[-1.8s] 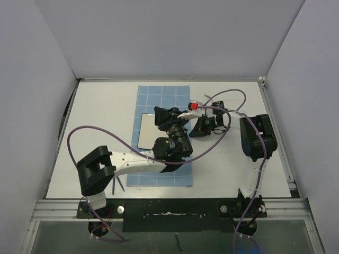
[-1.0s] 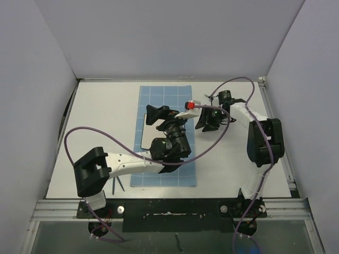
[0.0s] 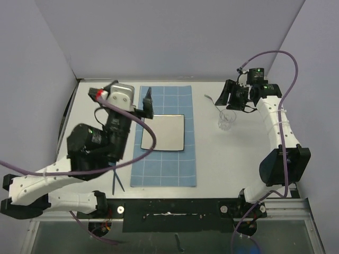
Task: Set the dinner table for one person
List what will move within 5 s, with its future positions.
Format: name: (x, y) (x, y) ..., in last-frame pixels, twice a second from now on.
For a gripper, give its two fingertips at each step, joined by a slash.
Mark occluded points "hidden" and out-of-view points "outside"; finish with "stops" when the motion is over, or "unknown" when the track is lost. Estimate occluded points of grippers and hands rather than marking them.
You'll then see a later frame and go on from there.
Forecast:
clear drinking glass: (227, 120) (227, 120) (227, 120) (227, 120) (225, 120) (221, 117) (211, 106) (195, 97) (191, 97) (187, 99) (186, 100)
robot's left gripper: (117, 80)/(150, 86) (134, 93)/(152, 99) (124, 108)/(141, 108) (124, 108)/(141, 108) (124, 108)/(141, 108) (124, 108)/(141, 107) (125, 108)/(142, 107) (124, 108)/(141, 107) (124, 109)/(141, 109) stops
robot's right gripper: (215, 104)/(225, 107) (227, 107)/(240, 108) (236, 118)/(248, 120) (228, 118)/(239, 121) (226, 121)/(235, 123) (228, 122)/(230, 122) (219, 104)/(221, 104) (200, 100)/(202, 100) (197, 98)/(199, 98) (191, 101)/(193, 102) (184, 102)/(196, 103)

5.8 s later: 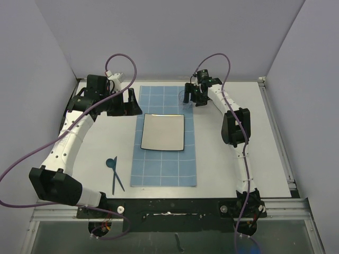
robot's left gripper: (125, 113)/(142, 112) (126, 114)/(142, 113) (117, 118)/(135, 117) (104, 149)/(123, 142) (103, 167)/(119, 156) (96, 155)/(113, 144) (85, 144)/(103, 132) (74, 139)/(88, 124) (73, 137)/(87, 122) (76, 137)/(89, 122) (77, 137)/(89, 122)
robot's right gripper: (183, 104)/(195, 106) (185, 97)/(197, 99) (190, 88)/(204, 89) (195, 112)/(210, 112) (194, 116)/(208, 116) (151, 143)/(165, 136) (132, 172)/(144, 162) (122, 174)/(133, 165) (114, 183)/(125, 174) (113, 182)/(121, 175) (109, 185)/(117, 179)

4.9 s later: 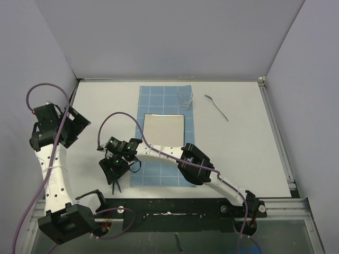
dark blue spoon: (114, 175) (109, 175) (115, 169) (123, 163) (129, 158) (129, 158) (129, 159) (128, 161) (125, 161) (126, 157) (128, 151)
robot's left gripper: (77, 137)/(89, 122) (78, 137)/(90, 122) (79, 136)/(91, 122) (79, 136)/(91, 121) (79, 135)/(91, 121) (79, 135)/(92, 121) (80, 135)/(92, 121) (82, 135)/(94, 121) (85, 134)/(96, 119) (86, 131)/(97, 116) (86, 131)/(97, 116)
robot's right gripper: (109, 184)/(117, 178) (114, 181)/(115, 180) (116, 180)/(118, 179) (129, 167)/(130, 166) (131, 154)/(132, 153) (130, 159)/(137, 155) (126, 161)/(132, 158) (123, 160)/(128, 158) (121, 160)/(127, 156) (129, 161)/(135, 157) (129, 160)/(133, 158)

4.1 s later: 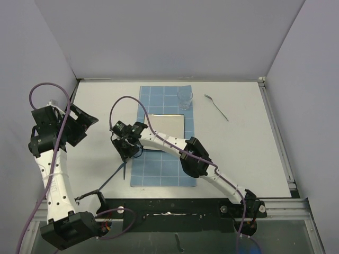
dark blue spoon: (125, 161) (126, 156) (128, 151) (124, 158) (125, 156) (131, 148) (121, 147) (136, 131) (180, 124) (203, 120) (219, 120)
robot's right gripper: (124, 160)/(130, 157) (128, 160)/(134, 157) (129, 160)/(132, 158) (125, 162)/(126, 161) (127, 158)/(129, 157) (131, 152)/(133, 152) (120, 147)/(121, 146) (133, 131)/(135, 131) (181, 128)/(183, 127) (207, 105)/(210, 105) (220, 119)/(221, 119)

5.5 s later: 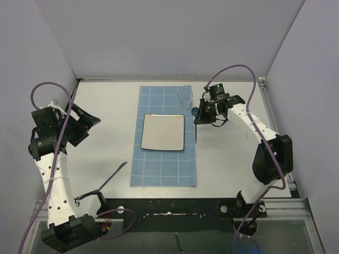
dark blue spoon: (195, 123) (193, 125) (191, 132) (189, 132) (188, 130) stops
robot's right gripper: (195, 122)/(197, 123) (192, 125)/(194, 125) (190, 135)/(192, 135) (188, 132)/(189, 132) (187, 129)/(189, 129) (190, 129)/(191, 129) (188, 128)/(194, 130) (190, 130)/(197, 131) (178, 113)/(186, 112) (138, 153)/(145, 150) (121, 175)/(127, 170)

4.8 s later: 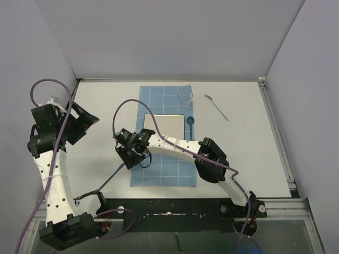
robot's right gripper: (128, 169)/(134, 165) (115, 187)/(120, 183) (112, 181)/(117, 178) (116, 161)/(121, 158) (120, 156)/(124, 154) (112, 180)/(115, 177) (109, 182)/(115, 177) (106, 185)/(112, 180) (106, 186)/(112, 182) (106, 186)/(111, 182) (110, 177)/(115, 174)

